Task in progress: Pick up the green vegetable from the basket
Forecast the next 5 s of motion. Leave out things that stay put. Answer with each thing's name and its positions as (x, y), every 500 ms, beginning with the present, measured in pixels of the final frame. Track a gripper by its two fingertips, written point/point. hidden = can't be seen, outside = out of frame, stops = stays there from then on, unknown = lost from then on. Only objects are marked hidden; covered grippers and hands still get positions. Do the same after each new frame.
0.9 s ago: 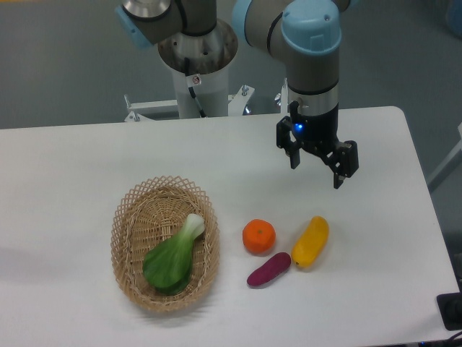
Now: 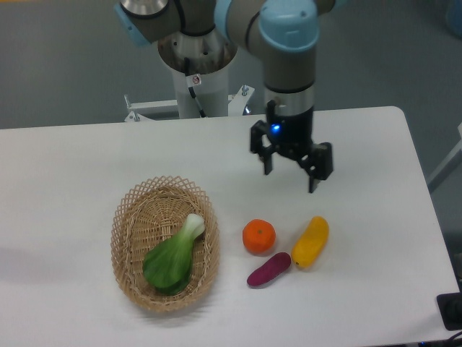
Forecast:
green bok choy: (173, 258) (173, 258) (173, 258) (173, 258) (173, 258) (173, 258) (173, 258) (173, 258) (170, 258) (167, 257) (194, 255)
gripper: (313, 190)/(272, 173) (244, 210)/(204, 193) (209, 222)/(170, 206) (197, 234)/(160, 218) (198, 238)/(163, 222) (200, 241)/(166, 225) (202, 242)/(169, 227) (201, 244)/(170, 229) (194, 242)/(177, 235) (192, 242)/(176, 234) (219, 237)/(200, 231)

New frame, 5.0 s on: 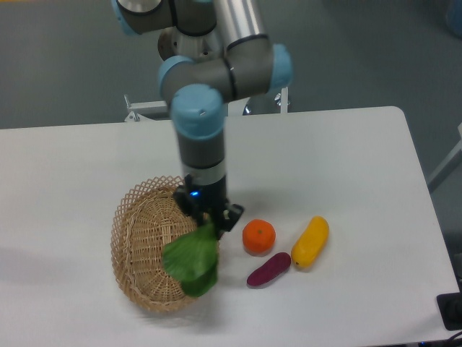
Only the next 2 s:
green bok choy: (194, 255) (261, 232) (295, 210) (305, 200) (310, 197)
gripper: (219, 237)/(200, 231) (280, 217)/(262, 209) (323, 197)/(305, 187) (333, 188)/(315, 178) (337, 186)/(320, 176)

